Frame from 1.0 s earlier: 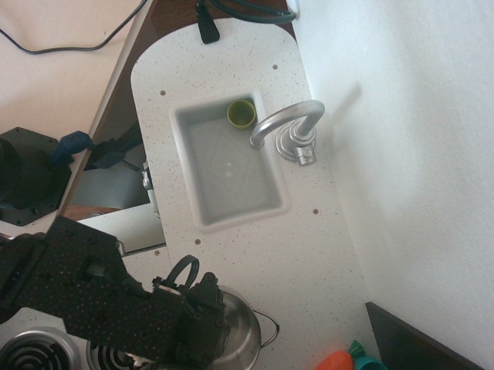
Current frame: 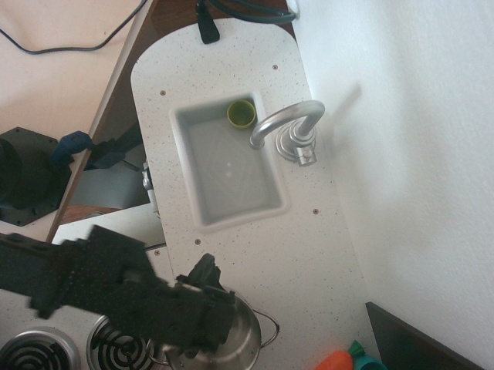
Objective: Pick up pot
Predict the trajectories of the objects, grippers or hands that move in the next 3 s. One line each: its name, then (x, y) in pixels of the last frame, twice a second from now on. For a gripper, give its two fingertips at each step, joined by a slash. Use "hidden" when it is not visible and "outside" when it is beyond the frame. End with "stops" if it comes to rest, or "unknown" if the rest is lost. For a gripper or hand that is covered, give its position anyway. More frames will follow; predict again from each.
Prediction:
steel pot: (212, 332) (211, 333) (204, 336) (203, 341) (192, 357) (188, 364) (186, 365)
black robot gripper: (203, 328)/(215, 274) (211, 312)/(220, 273) (215, 301)/(218, 291) (211, 306)/(213, 297) (201, 323)/(203, 313) (197, 329)/(200, 320) (196, 330)/(199, 321)

